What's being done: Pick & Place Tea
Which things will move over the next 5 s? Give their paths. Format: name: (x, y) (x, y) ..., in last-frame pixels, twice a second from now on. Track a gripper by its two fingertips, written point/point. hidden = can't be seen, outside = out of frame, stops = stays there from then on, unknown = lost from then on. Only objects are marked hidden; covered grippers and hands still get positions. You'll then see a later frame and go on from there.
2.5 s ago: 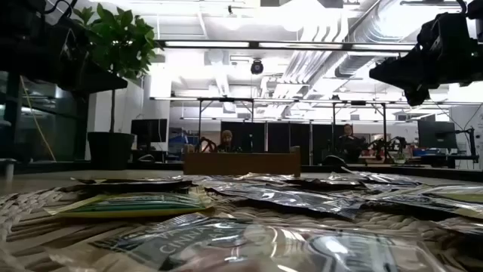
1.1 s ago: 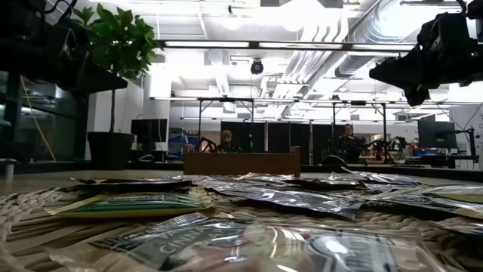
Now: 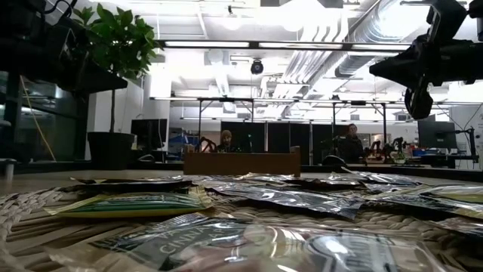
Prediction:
robot's left gripper: (128, 88)/(128, 88) (127, 87)/(127, 87) (130, 79)/(130, 79) (140, 73)/(140, 73) (174, 77)/(174, 77) (236, 87)/(236, 87) (289, 88)/(289, 88) (290, 92)/(290, 92) (299, 119)/(299, 119) (325, 97)/(325, 97) (316, 115)/(316, 115)
robot's right gripper: (369, 69)/(369, 70) (368, 64)/(368, 65) (376, 73)/(376, 74) (365, 67)/(365, 68) (376, 90)/(376, 90) (390, 88)/(390, 88) (412, 119)/(412, 119) (417, 144)/(417, 144) (403, 153)/(403, 153) (400, 171)/(400, 171) (404, 192)/(404, 192)

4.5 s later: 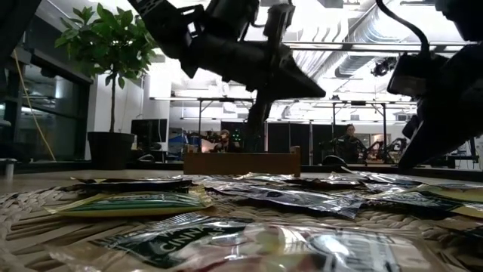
dark green tea packet: (381, 178) (374, 181) (374, 178) (374, 177) (372, 177) (370, 176) (368, 176) (365, 173) (362, 171) stops
yellow and green tea packet: (134, 204) (134, 204) (134, 204) (134, 204) (134, 204) (134, 204) (136, 204) (142, 204) (148, 205) stops
cinnamon apple tea packet: (249, 248) (249, 248) (249, 248) (249, 248) (249, 248) (249, 248) (252, 248) (269, 247) (285, 246) stops
purple foil tea packet: (291, 199) (291, 199) (291, 199) (291, 199) (291, 199) (291, 199) (292, 199) (297, 199) (302, 199) stops
woven placemat: (249, 224) (249, 224) (249, 224) (249, 224) (249, 224) (249, 224) (250, 224) (255, 223) (259, 223) stops
robot's left gripper: (325, 97)/(325, 97) (316, 115)/(316, 115) (314, 119)/(314, 119) (313, 120)/(313, 120) (311, 124)/(311, 124) (315, 130)/(315, 130) (313, 137)/(318, 129) (330, 151)/(346, 127) (331, 173)/(350, 153) (335, 172)/(354, 152) (343, 164)/(347, 160)
robot's right gripper: (400, 171)/(400, 171) (404, 192)/(404, 192) (391, 177)/(391, 177) (408, 177)/(408, 177) (408, 175)/(408, 175) (412, 193)/(412, 193) (411, 195)/(411, 195) (402, 190)/(402, 190) stops

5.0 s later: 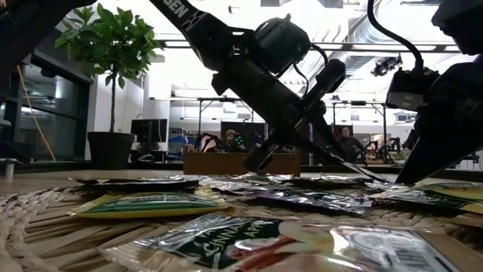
dark green tea packet: (361, 169) (361, 169) (373, 153) (319, 142) (266, 130) (220, 119) (217, 120) (211, 121) (209, 123) (204, 133) (205, 134)
dark green tea packet: (136, 184) (136, 184) (126, 185) stops
yellow and green tea packet: (149, 205) (149, 205) (122, 203) stops
cinnamon apple tea packet: (288, 246) (288, 246) (217, 248) (216, 248) stops
purple foil tea packet: (303, 199) (303, 199) (282, 199) stops
woven placemat: (260, 223) (260, 223) (241, 224) stops
robot's left gripper: (343, 164)/(347, 160) (344, 162)/(344, 162) (358, 132)/(358, 132) (312, 99)/(312, 99) (245, 100)/(245, 100) (224, 107)/(224, 107) (221, 109)/(221, 109) (216, 111)/(216, 111) (213, 114)/(213, 114) (199, 127)/(199, 127) (205, 121)/(205, 121)
robot's right gripper: (398, 188)/(398, 188) (400, 188)/(400, 188) (409, 188)/(409, 188) (404, 160)/(404, 160) (402, 157)/(402, 157) (400, 157)/(400, 157) (402, 160)/(402, 160) (400, 161)/(400, 161) (401, 162)/(401, 162) (403, 165)/(403, 165) (404, 166)/(404, 166)

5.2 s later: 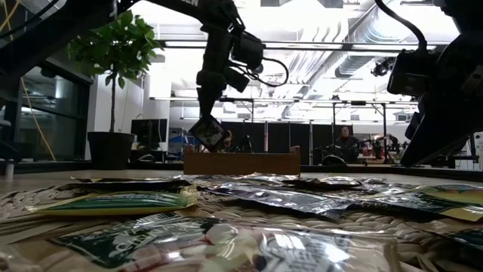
robot's left gripper: (205, 121)/(205, 121) (207, 121)/(207, 121) (207, 120)/(207, 120) (206, 120)/(206, 120) (207, 120)/(207, 120) (207, 120)/(207, 120) (206, 119)/(205, 120) (212, 118)/(212, 118) (244, 75)/(247, 72) (237, 77)/(238, 74) (212, 113)/(215, 110)
robot's right gripper: (404, 166)/(404, 166) (403, 166)/(403, 166) (405, 167)/(405, 167) (406, 168)/(406, 168) (405, 168)/(405, 168) (403, 166)/(403, 166) (403, 166)/(403, 166) (401, 166)/(401, 166) (401, 166)/(401, 166) (403, 166)/(403, 166) (414, 166)/(414, 166)

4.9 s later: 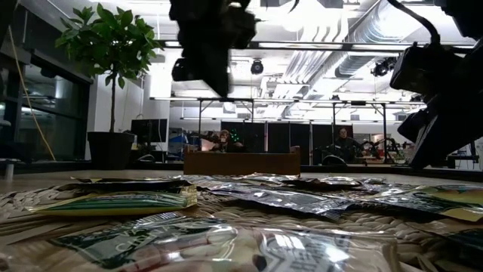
yellow and green tea packet: (121, 203) (121, 203) (121, 203) (121, 203) (121, 203) (121, 203) (121, 203) (121, 203) (114, 197) stops
cinnamon apple tea packet: (213, 249) (213, 249) (213, 249) (213, 249) (213, 249) (213, 249) (213, 249) (213, 249) (212, 249) (208, 248) (202, 244)
robot's left gripper: (226, 99)/(229, 96) (191, 142)/(194, 139) (165, 133)/(167, 130) (48, 114)/(48, 109) (36, 110)/(40, 101) (35, 156)/(42, 147) (32, 158)/(39, 150) (30, 162)/(36, 154) (29, 162)/(37, 153) (65, 180)/(80, 169) (63, 196)/(112, 167)
robot's right gripper: (413, 167)/(413, 167) (413, 159)/(413, 159) (360, 99)/(360, 99) (260, 106)/(260, 106) (186, 124)/(186, 124) (174, 129)/(174, 129) (169, 140)/(169, 140) (166, 163)/(166, 163) (168, 193)/(168, 193) (177, 201)/(177, 201) (179, 203)/(179, 203)

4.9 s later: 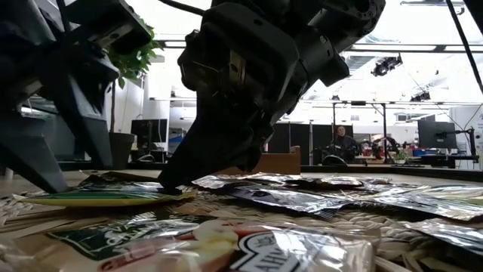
dark green tea packet: (126, 184) (136, 183) (137, 183) (139, 182) (141, 182) (171, 153) (142, 90) (170, 96) (199, 102) (206, 114) (209, 128)
yellow and green tea packet: (106, 198) (131, 195) (131, 194) (134, 193) (136, 192) (136, 202) stops
cinnamon apple tea packet: (196, 245) (226, 241) (220, 241) (223, 241) (226, 240) (235, 240) stops
purple foil tea packet: (279, 199) (294, 199) (296, 199) (303, 199) (310, 199) stops
woven placemat: (237, 223) (251, 221) (252, 221) (257, 221) (263, 221) stops
robot's left gripper: (60, 196)/(104, 169) (90, 199)/(138, 171) (98, 198)/(133, 177) (111, 192)/(113, 191) (115, 190)/(115, 190) (131, 135)/(131, 135) (129, 86)/(129, 86) (178, 88)/(178, 88) (201, 92)/(201, 92) (206, 119)/(206, 119) (210, 123)/(210, 123)
robot's right gripper: (180, 203)/(180, 203) (175, 200)/(175, 200) (173, 199)/(173, 199) (173, 198)/(173, 198) (185, 141)/(185, 141) (230, 36)/(230, 36) (291, 63)/(291, 63) (333, 143)/(333, 143) (324, 140)/(324, 140) (312, 135)/(312, 135) (310, 132)/(310, 132)

